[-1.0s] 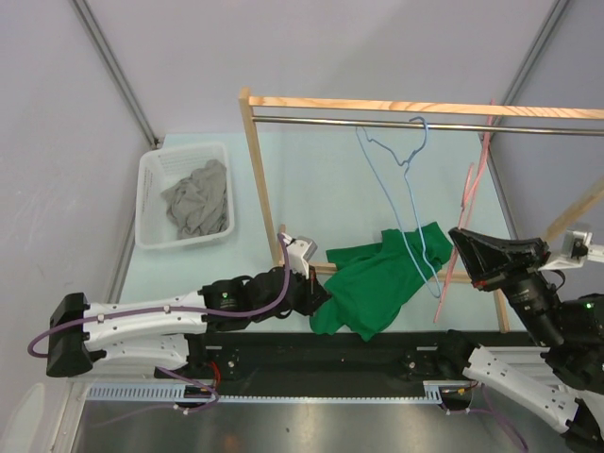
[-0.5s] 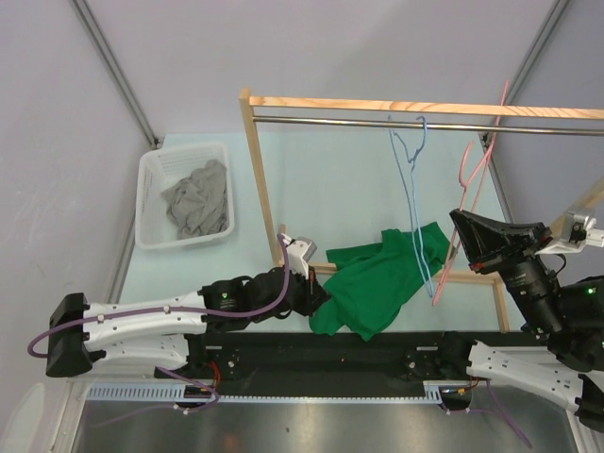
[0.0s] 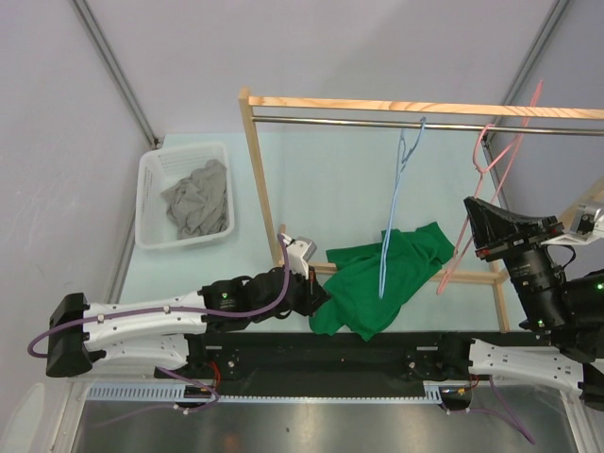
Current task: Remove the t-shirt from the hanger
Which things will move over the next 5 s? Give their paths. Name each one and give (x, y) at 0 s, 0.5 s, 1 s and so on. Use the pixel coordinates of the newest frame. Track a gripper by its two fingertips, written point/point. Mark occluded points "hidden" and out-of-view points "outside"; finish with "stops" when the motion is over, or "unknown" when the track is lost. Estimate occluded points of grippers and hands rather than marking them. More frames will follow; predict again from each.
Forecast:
green t-shirt: (379, 278) (379, 278) (379, 278) (378, 278) (370, 275) (366, 270) (377, 269) (376, 267) (345, 268) (287, 264) (238, 249)
pink wire hanger: (488, 183) (493, 178) (490, 182) (471, 192) (453, 199) (459, 199) (460, 198) (457, 192) stops
blue wire hanger: (397, 194) (401, 192) (401, 188) (400, 189) (400, 193) (407, 195) (408, 194) stops
robot's left gripper: (329, 293)/(329, 293) (329, 293)/(329, 293) (329, 293)/(329, 293) (329, 293)/(329, 293) (303, 282)/(303, 282) (320, 271)/(320, 271) (347, 282)/(377, 297) (346, 284)/(363, 291) (329, 285)/(329, 285) (268, 254)/(268, 254) (200, 222)/(200, 222)
robot's right gripper: (465, 196)/(465, 196) (466, 190)/(466, 190) (462, 190)/(462, 190) (459, 198)/(467, 200) (460, 206)/(491, 216) (462, 217)/(491, 226) (468, 223)/(495, 233) (466, 225)/(492, 235) stops

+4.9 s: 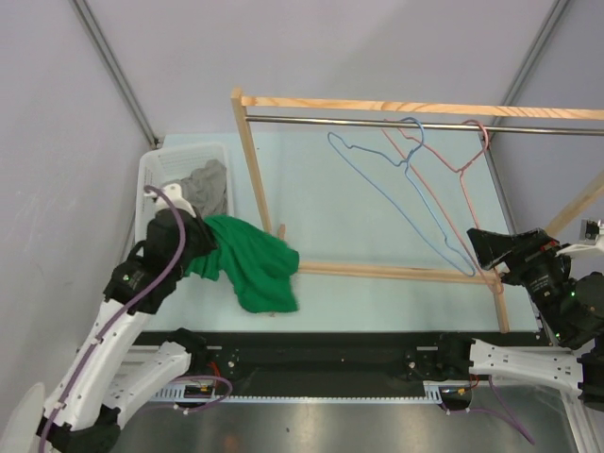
green t-shirt: (247, 261) (188, 181) (167, 185) (190, 206) (187, 208) (179, 209) stops
pink wire hanger: (453, 193) (459, 191) (458, 197) (460, 196) (461, 198) (455, 194) (479, 194) (473, 205) (475, 193) (479, 198) (472, 193)
blue wire hanger: (405, 190) (415, 188) (408, 191) (410, 192) (413, 192) (406, 194) (425, 196) (424, 200) (427, 194) stops
wooden clothes rack: (412, 193) (415, 193) (415, 193) (415, 193) (415, 193) (415, 193) (430, 198) stops
robot's left gripper: (210, 228)/(210, 228) (155, 164)/(155, 163) (127, 168)/(127, 168) (175, 206)/(175, 205) (169, 209)/(181, 180) (205, 206)/(228, 185) (244, 228)/(271, 224) (272, 255)/(296, 262) (274, 258)/(295, 268) (270, 267)/(289, 279) (275, 280)/(292, 290)
robot's right gripper: (469, 227)/(493, 237) (464, 227)/(489, 237) (460, 226)/(487, 235) (451, 228)/(478, 237) (459, 245)/(477, 249) (459, 285)/(465, 270) (456, 288)/(469, 277) (480, 276)/(497, 268) (485, 318)/(508, 297) (396, 320)/(413, 301) (376, 325)/(388, 325)

